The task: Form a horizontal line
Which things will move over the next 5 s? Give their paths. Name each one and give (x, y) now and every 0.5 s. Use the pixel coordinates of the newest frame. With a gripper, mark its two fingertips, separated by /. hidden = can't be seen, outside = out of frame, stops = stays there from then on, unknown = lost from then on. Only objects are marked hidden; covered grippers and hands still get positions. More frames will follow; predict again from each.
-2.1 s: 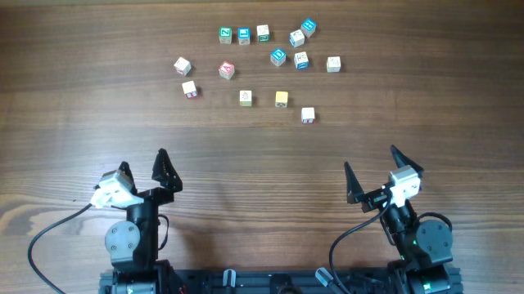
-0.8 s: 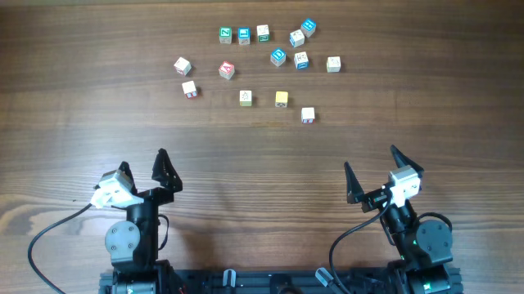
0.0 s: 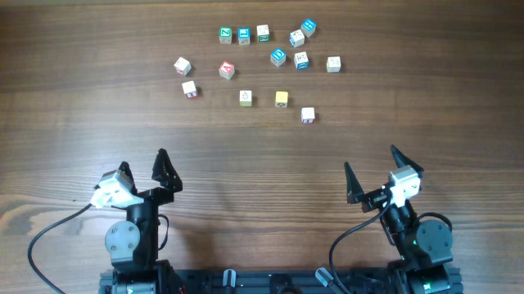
robot's right gripper: (347, 163)/(390, 147) (347, 163)/(390, 147) (347, 163)/(390, 147) (347, 163)/(390, 147) (348, 162)/(391, 146) (403, 163)/(473, 135) (375, 26)/outside (346, 36)/(393, 21) (343, 43)/(389, 29) (347, 47)/(375, 38) (360, 44)/(360, 44)

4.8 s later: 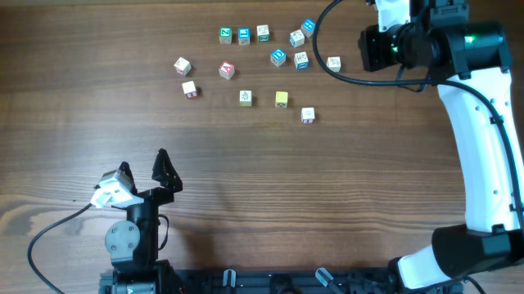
robot's right gripper: (360, 43)/(361, 43) (353, 55)/(354, 54) (348, 68)/(348, 68) (344, 82)/(344, 82) (337, 99)/(340, 99) (310, 106)/(327, 106) (297, 107)/(321, 105) (302, 112)/(319, 110) stops

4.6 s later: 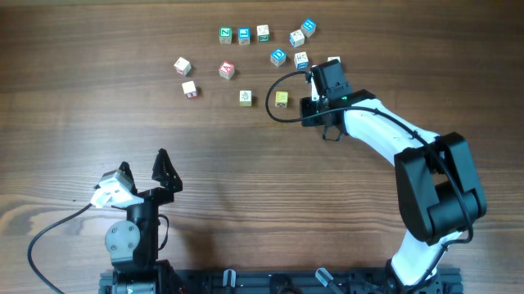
white block with red letter: hidden hidden (269, 112) hidden hidden hidden hidden hidden hidden (232, 148) (232, 148)
robot's right gripper: (305, 112)/(315, 111) (306, 112)/(315, 111) (287, 95)/(296, 95) (226, 133)/(236, 133) (229, 145)/(238, 145) (226, 144)/(241, 144) (222, 142)/(242, 143) (216, 135)/(252, 135) (225, 126)/(261, 128) (245, 116)/(257, 117) (283, 102)/(285, 102)

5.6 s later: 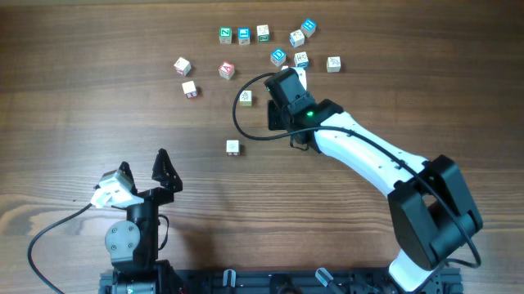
robot's left gripper: (127, 163)/(162, 151) (127, 163)/(162, 151) (127, 163)/(162, 151) (127, 163)/(162, 151) (127, 163)/(162, 151) (127, 163)/(162, 151) (127, 163)/(162, 151) (127, 163)/(162, 151) (125, 161)/(160, 149) (103, 148)/(143, 137) (78, 110)/(129, 90)
robot's right gripper: (278, 109)/(288, 108) (272, 113)/(288, 112) (277, 111)/(289, 110) (273, 84)/(289, 84) (262, 95)/(298, 94) (270, 84)/(306, 84) (339, 73)/(374, 81) (338, 61)/(373, 70) stops

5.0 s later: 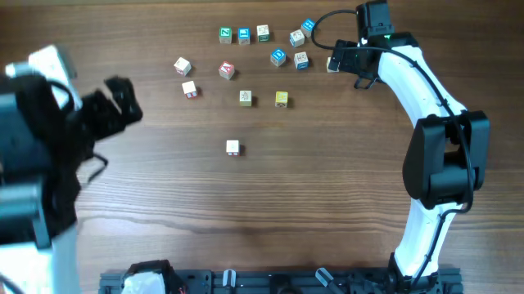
white block with yellow side: (246, 98) (246, 98) (246, 98) (246, 98) (246, 98) (246, 98) (246, 98) (246, 98) (246, 98) (238, 103) (217, 116)
robot's left gripper: (78, 104)/(130, 84) (129, 10)/(146, 6) (155, 22)/(155, 22) (212, 67)/(212, 67) (239, 82)/(239, 82) (240, 88)/(245, 88) (240, 94)/(255, 94) (239, 95)/(254, 95) (238, 96)/(253, 97) (240, 96)/(251, 96) (235, 93)/(244, 93)

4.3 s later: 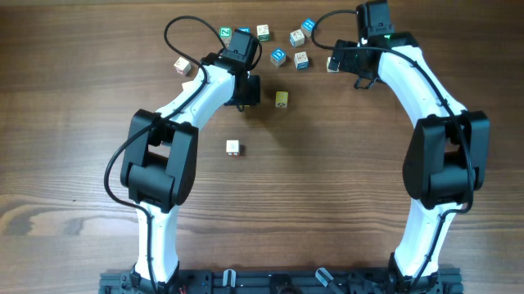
white block with yellow side: (246, 98) (225, 111) (205, 124) (185, 136) (194, 140) (203, 145) (206, 145) stops
robot's left gripper: (240, 97)/(252, 97) (241, 96)/(250, 96) (199, 104)/(206, 103) (182, 133)/(188, 132) (195, 140)/(201, 139) (196, 144)/(210, 143) (199, 142)/(210, 141) (203, 141)/(214, 140) (192, 139)/(228, 135) (181, 136)/(217, 128) (170, 147)/(203, 137)

